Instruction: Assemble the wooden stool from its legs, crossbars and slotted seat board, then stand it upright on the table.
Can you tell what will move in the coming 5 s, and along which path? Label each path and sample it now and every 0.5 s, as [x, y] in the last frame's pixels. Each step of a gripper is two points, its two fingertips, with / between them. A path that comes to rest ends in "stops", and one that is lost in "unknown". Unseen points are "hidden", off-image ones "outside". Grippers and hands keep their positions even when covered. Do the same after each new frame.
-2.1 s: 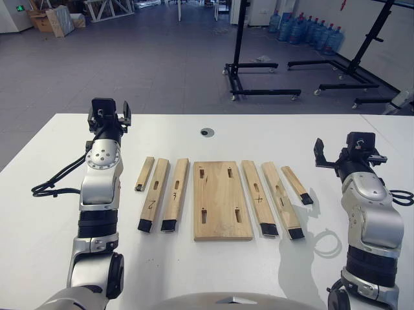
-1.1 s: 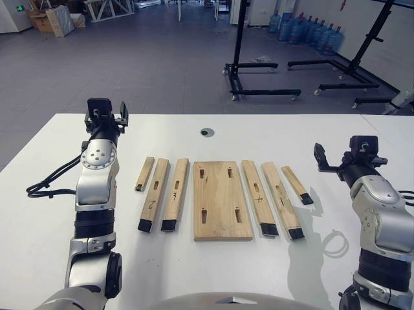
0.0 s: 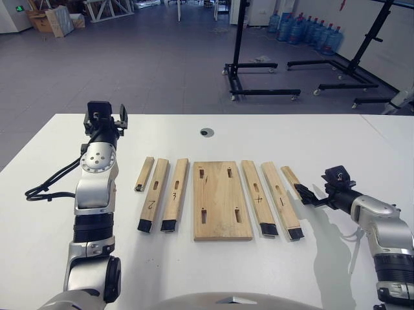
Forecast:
short wooden crossbar: [297, 185] [297, 185] [295, 185] [276, 153] [218, 111] [201, 115] [195, 124] [188, 127] [168, 139] [139, 165] [140, 168]
left gripper: [89, 107]/[122, 104] [89, 107]/[123, 104] [89, 107]/[123, 104] [139, 103]/[164, 102] [194, 97]/[203, 95] [195, 101]/[203, 100] [193, 104]/[201, 102] [186, 110]/[193, 109] [165, 124]/[173, 122] [135, 152]/[142, 149] [137, 154]/[143, 152]
right gripper: [294, 184]/[323, 176] [290, 189]/[310, 183] [290, 188]/[303, 185] [273, 158]/[285, 154] [218, 121]/[229, 114] [203, 127]/[213, 120] [197, 134]/[206, 127] [199, 141]/[211, 131] [214, 153]/[229, 140] [238, 151]/[260, 141] [233, 154]/[255, 144]

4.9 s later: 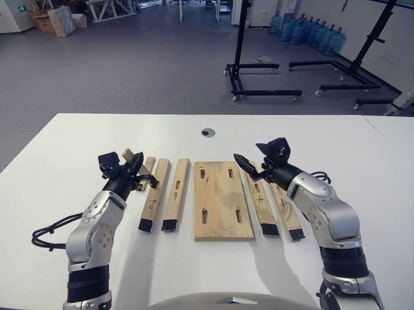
short wooden crossbar: [140, 168] [141, 167] [142, 167] [143, 169] [145, 170] [144, 170] [149, 170] stops
left gripper: [136, 154]/[142, 152] [138, 153]/[144, 151] [139, 153]/[145, 152] [140, 156]/[146, 154] [140, 159]/[151, 156] [140, 170]/[152, 169] [138, 131]/[158, 132] [140, 102]/[163, 106] [142, 134]/[159, 137] [139, 159]/[150, 163] [136, 185]/[142, 188]
right gripper: [234, 154]/[256, 144] [232, 155]/[254, 145] [230, 155]/[252, 145] [230, 155]/[252, 145] [230, 156]/[252, 146] [230, 156]/[252, 146] [229, 156]/[250, 145] [229, 155]/[251, 145] [235, 156]/[258, 147] [250, 160]/[275, 153] [265, 163]/[292, 158]

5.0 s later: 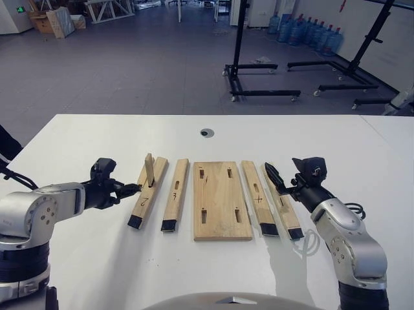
short wooden crossbar: [150, 170] [150, 170] [150, 170] [150, 170] [150, 168] [154, 129] [159, 76] [191, 92] [194, 95] stops
wooden leg marked 2: [148, 193] [148, 193] [148, 193] [148, 193] [149, 192] [172, 150] [204, 93] [235, 112] [238, 115] stops
left gripper: [136, 185]/[142, 188] [137, 190]/[146, 195] [137, 195]/[151, 203] [138, 201]/[155, 210] [138, 200]/[152, 206] [156, 171]/[168, 176] [180, 132]/[192, 137] [205, 149]/[216, 157] [207, 152]/[218, 160] stops
right gripper: [265, 163]/[292, 158] [258, 160]/[284, 155] [251, 158]/[276, 152] [243, 156]/[268, 149] [243, 154]/[267, 147] [262, 118]/[271, 116] [288, 70]/[277, 74] [257, 50]/[246, 75] [240, 60]/[227, 79] [234, 70]/[225, 83] [233, 76]/[228, 84]

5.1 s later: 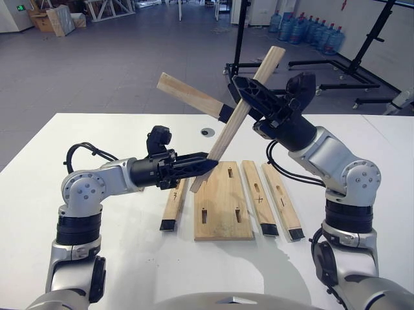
short wooden crossbar: [195, 98] [245, 90] [267, 108] [268, 111] [249, 117] [229, 129] [226, 137] [225, 142] [226, 136] [219, 141] [221, 145]
wooden leg marked 2: [238, 119] [285, 104] [305, 119] [304, 122] [286, 127] [264, 136] [260, 142] [258, 145] [259, 140] [252, 145] [254, 148]
left gripper: [208, 154]/[219, 162] [184, 161]/[194, 172] [158, 143]/[180, 145] [158, 149]/[179, 150] [163, 150]/[183, 153] [168, 149]/[188, 154] [169, 153]/[189, 158] [171, 156]/[191, 161] [172, 156]/[192, 161] stops
right gripper: [233, 77]/[228, 85] [277, 74]/[282, 86] [288, 100]/[298, 96] [290, 105]/[299, 99] [273, 118]/[279, 106] [250, 133]/[254, 119] [244, 140]/[248, 125] [241, 144]/[245, 129] [243, 138]/[247, 124] [235, 144]/[239, 129] [237, 147]/[241, 132]

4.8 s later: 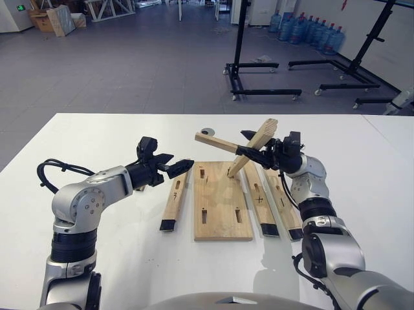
short wooden crossbar: [221, 144] [221, 146] [222, 131] [220, 138] [218, 145] [215, 150] [215, 153] [211, 152] [212, 150] stops
wooden leg marked 2: [254, 147] [254, 148] [259, 134] [256, 141] [253, 147] [250, 150] [248, 154] [242, 154] stops
slotted wooden seat board: [221, 201] [220, 202] [215, 206] [213, 207] [213, 207] [213, 207] [207, 211] [202, 212] stops
left gripper: [174, 156]/[194, 161] [175, 156]/[195, 162] [174, 159]/[196, 163] [174, 159]/[195, 162] [174, 159]/[195, 162] [175, 160]/[196, 163] [175, 159]/[197, 162] [176, 158]/[197, 161] [167, 141]/[189, 143] [144, 99]/[165, 98] [117, 103]/[137, 95]
right gripper: [237, 146]/[241, 132] [237, 148]/[241, 133] [243, 131]/[246, 118] [242, 137]/[243, 124] [239, 144]/[240, 131] [234, 150]/[236, 136] [234, 150]/[235, 138] [227, 154]/[230, 143] [244, 167]/[253, 154] [289, 166]/[306, 151] [283, 184]/[309, 177]

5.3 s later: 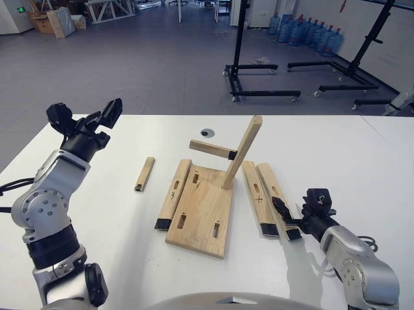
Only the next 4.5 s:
wooden leg marked 1: [279, 201] [279, 201] [281, 200] [286, 195] [311, 88] [233, 85] [197, 101] [193, 107] [192, 113] [157, 100]
left gripper: [101, 112]/[120, 99] [102, 116]/[121, 103] [107, 120]/[125, 107] [108, 121]/[128, 110] [135, 91]/[146, 93] [167, 81]/[182, 79] [195, 74]/[192, 61] [202, 76]/[197, 63] [205, 80]/[203, 71] [166, 73]/[170, 67]
right gripper: [272, 197]/[303, 197] [273, 202]/[302, 200] [270, 210]/[294, 204] [281, 205]/[300, 200] [312, 119]/[330, 116] [246, 122]/[259, 115] [215, 139]/[226, 129] [211, 147]/[222, 136] [209, 154]/[220, 142] [241, 209]/[238, 178]

